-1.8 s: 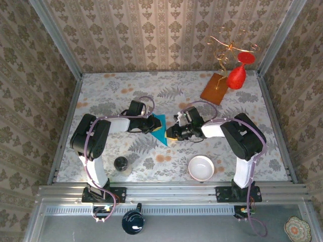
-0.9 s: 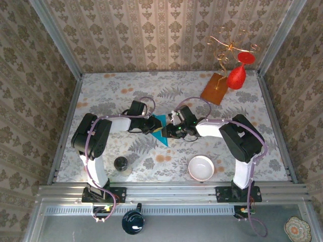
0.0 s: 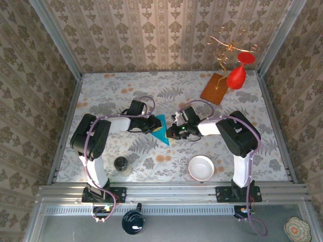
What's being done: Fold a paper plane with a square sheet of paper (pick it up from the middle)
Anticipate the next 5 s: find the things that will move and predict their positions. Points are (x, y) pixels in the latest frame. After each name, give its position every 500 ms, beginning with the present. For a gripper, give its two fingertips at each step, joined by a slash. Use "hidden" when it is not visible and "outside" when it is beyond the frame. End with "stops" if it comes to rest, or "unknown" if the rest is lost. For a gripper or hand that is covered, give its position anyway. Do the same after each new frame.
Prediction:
robot's left gripper: (161, 127)/(162, 126) (161, 125)/(163, 124) (163, 124)/(164, 123) (163, 125)/(164, 124) (163, 126)/(164, 125) (163, 126)/(164, 125) (163, 126)/(164, 125) (163, 126)/(164, 125) (163, 126)/(165, 125) (163, 126)/(165, 125) (156, 119)/(157, 118)

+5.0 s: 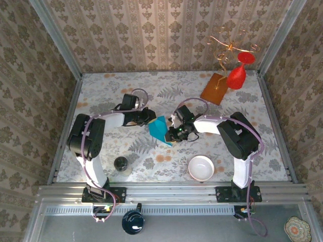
robot's left gripper: (156, 119)/(157, 118) (158, 124)/(159, 123) stops

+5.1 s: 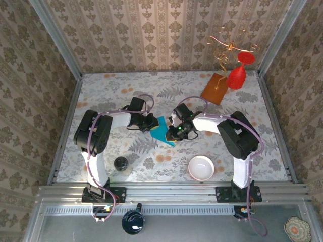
robot's left gripper: (157, 126)/(158, 125) (156, 127)/(157, 126) (155, 127)/(157, 127) (155, 127)/(156, 126) (155, 127)/(156, 126) (163, 126)/(165, 125) (167, 133)/(168, 133) (166, 133)/(167, 133) (157, 126)/(158, 126) (145, 119)/(146, 118) (131, 111)/(136, 108)
robot's right gripper: (167, 140)/(170, 140) (169, 142)/(171, 142) (175, 145)/(176, 145) (168, 139)/(169, 139) (170, 141)/(171, 141) (170, 141)/(171, 141) (170, 141)/(171, 141) (171, 142)/(171, 142) (171, 142)/(172, 142) (171, 142)/(172, 142) (165, 132)/(170, 132)

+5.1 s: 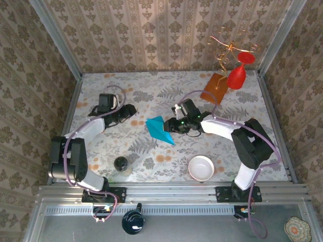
blue folded paper: (158, 130) (158, 130) (157, 121) (155, 113) (155, 106) (155, 105) (155, 103) (150, 106) (144, 111) (141, 114) (145, 116)
robot's left gripper: (130, 114)/(136, 111) (132, 127)/(139, 121) (136, 125)/(142, 119) (149, 115)/(154, 111) (157, 108)/(159, 105) (157, 106)/(159, 105) (157, 105)/(158, 104) (154, 107)/(155, 107) (148, 110)/(149, 110) (144, 116)/(145, 117) (147, 122)/(151, 124)
robot's right gripper: (165, 128)/(171, 129) (164, 128)/(168, 128) (163, 126)/(164, 126) (161, 109)/(161, 109) (160, 104)/(160, 105) (161, 103)/(161, 104) (161, 102)/(162, 103) (171, 101)/(174, 104) (187, 105)/(192, 108) (195, 110)/(200, 113) (193, 112)/(198, 116)

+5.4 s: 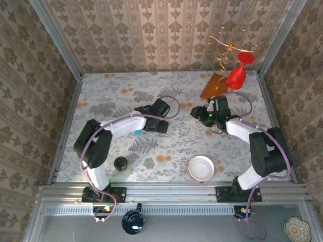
blue folded paper: (147, 118) (153, 120) (151, 120) (155, 120) (164, 125) (169, 129) (168, 129) (168, 129) (168, 128) stops
robot's left gripper: (156, 126)/(164, 128) (147, 126)/(155, 124) (143, 126)/(151, 124) (147, 126)/(153, 124) (161, 133)/(165, 132) (162, 131)/(165, 129) (161, 133)/(164, 131) (160, 132)/(163, 130) stops
robot's right gripper: (192, 112)/(198, 117) (188, 114)/(193, 118) (185, 115)/(190, 119) (176, 122)/(182, 126) (178, 128)/(184, 132) (178, 129)/(184, 133) (177, 131)/(182, 136) (176, 132)/(180, 136) (172, 134)/(175, 137) (171, 131)/(173, 134) (172, 132)/(172, 132)

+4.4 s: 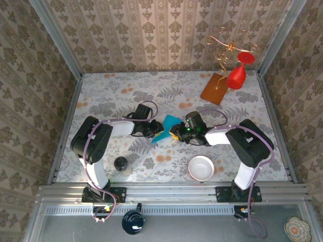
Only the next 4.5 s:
blue folded paper: (168, 128) (169, 127) (170, 125) (172, 123) (173, 123) (173, 125) (175, 126) (176, 127) stops
robot's left gripper: (160, 132)/(163, 130) (160, 132)/(164, 129) (159, 127)/(167, 127) (162, 128)/(169, 134) (166, 129)/(170, 135) (169, 129)/(170, 130) (170, 131)/(171, 132) (173, 133)/(173, 133) (174, 134)/(175, 134) (176, 133)/(176, 133)
robot's right gripper: (170, 131)/(173, 134) (172, 132)/(172, 132) (175, 129)/(175, 130) (176, 125)/(177, 125) (176, 125)/(177, 126) (176, 124)/(179, 128) (184, 118)/(190, 125) (188, 123)/(195, 128) (188, 126)/(195, 131) (187, 127)/(194, 131)

